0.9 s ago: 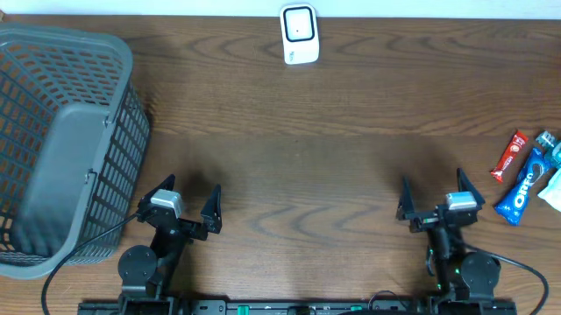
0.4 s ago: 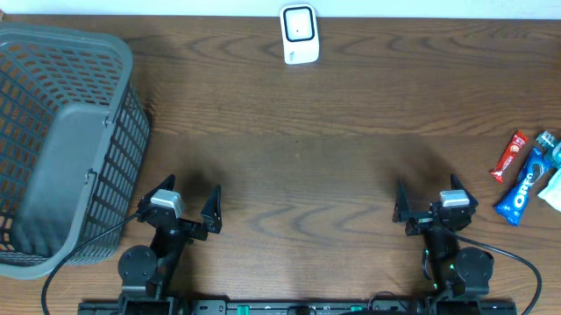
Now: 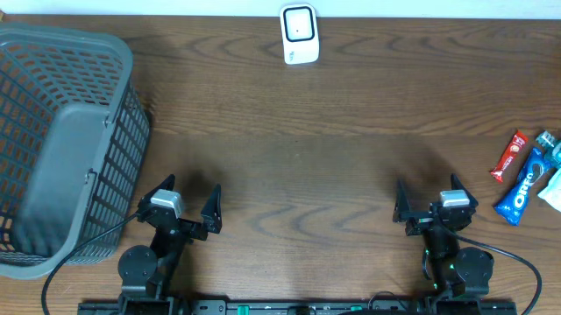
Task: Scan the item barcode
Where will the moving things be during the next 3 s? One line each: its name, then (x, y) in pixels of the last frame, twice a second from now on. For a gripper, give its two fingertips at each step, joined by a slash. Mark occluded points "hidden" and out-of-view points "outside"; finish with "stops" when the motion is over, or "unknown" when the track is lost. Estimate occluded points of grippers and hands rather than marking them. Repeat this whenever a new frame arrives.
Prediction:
robot's left gripper: (174, 177)/(217, 186) (161, 178)/(205, 181) (148, 181)/(193, 178) stops

